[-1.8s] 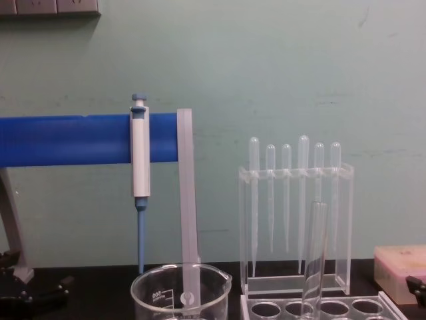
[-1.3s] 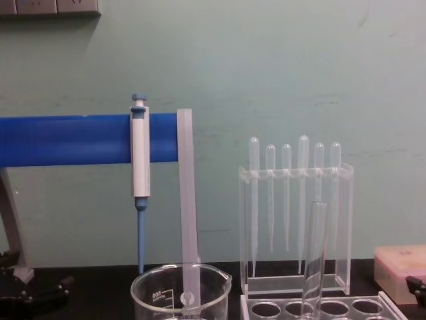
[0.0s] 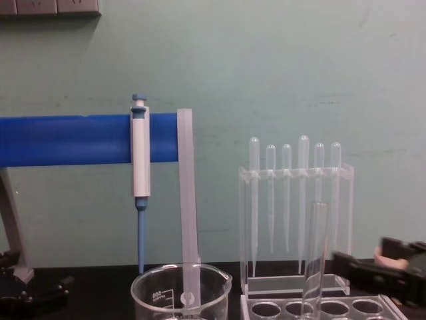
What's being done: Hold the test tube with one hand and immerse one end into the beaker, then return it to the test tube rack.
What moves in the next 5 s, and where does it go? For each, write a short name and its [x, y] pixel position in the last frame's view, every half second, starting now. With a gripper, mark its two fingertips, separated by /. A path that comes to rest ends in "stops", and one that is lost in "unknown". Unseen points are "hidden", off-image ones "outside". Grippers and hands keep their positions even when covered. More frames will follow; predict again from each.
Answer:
glass test tube: [312, 292] [312, 292] [312, 292] [313, 291] [311, 277] [308, 239] [306, 206] stops
robot's right gripper: [336, 263]/[383, 245] [281, 232]/[327, 230] [285, 225]/[316, 225] [294, 224]/[305, 224] [292, 211]/[303, 211] [282, 167]/[293, 165] [275, 135]/[287, 133] [278, 140]/[289, 137] stops

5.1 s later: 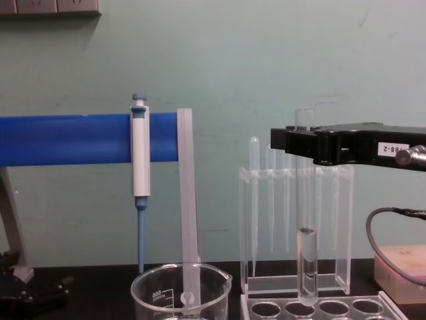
glass test tube: [307, 207] [300, 209] [258, 181] [206, 172] [178, 201] [176, 219] [174, 237] [173, 259] [173, 268] stops
robot's right gripper: [277, 139]/[289, 137] [274, 141]/[285, 138] [227, 111]/[239, 108] [173, 98]/[186, 96] [148, 138]/[161, 135] [148, 155]/[161, 152] [146, 172]/[159, 168] [142, 199]/[154, 194] [143, 212]/[156, 206] stops

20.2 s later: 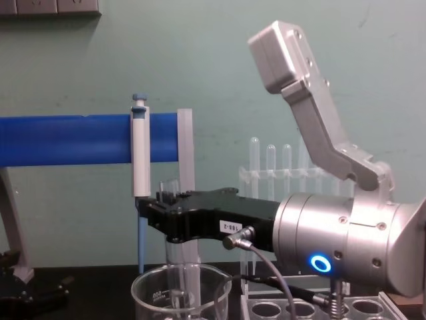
glass test tube: [176, 268] [180, 232] [214, 185] [286, 165] [324, 193] [319, 224] [317, 243] [316, 258] [312, 271] [311, 283] [312, 290]
robot's right gripper: [146, 207]/[159, 202] [145, 166]/[159, 162] [174, 110]/[188, 107] [270, 86]/[283, 83] [304, 125]/[316, 121] [295, 155]/[307, 150] [294, 174]/[307, 169] [293, 189]/[305, 184] [290, 201]/[302, 196] [289, 216]/[301, 212] [288, 228]/[300, 223]

